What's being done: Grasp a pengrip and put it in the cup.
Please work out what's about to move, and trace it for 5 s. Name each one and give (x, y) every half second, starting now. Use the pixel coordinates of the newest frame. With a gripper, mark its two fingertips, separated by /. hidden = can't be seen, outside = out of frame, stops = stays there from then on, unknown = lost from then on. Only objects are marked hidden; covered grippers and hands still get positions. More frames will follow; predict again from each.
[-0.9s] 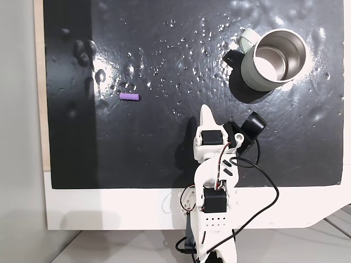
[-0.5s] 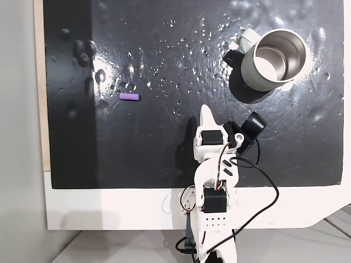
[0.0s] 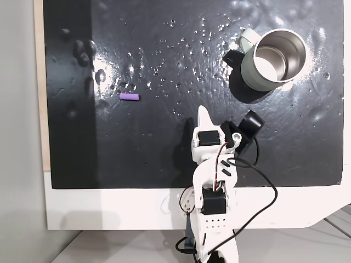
purple pen grip: (129, 97) (129, 97) (129, 97) hidden hidden hidden hidden hidden hidden (227, 73) (271, 65)
gripper: (206, 106)/(206, 106) (178, 111)/(179, 107) (151, 101)/(154, 86) (128, 100)/(129, 82) (126, 96)/(127, 80) (127, 104)/(128, 90) (133, 99)/(134, 93) (125, 91)/(125, 90) (128, 78)/(128, 77) (217, 71)/(218, 70) (285, 69)/(285, 68)

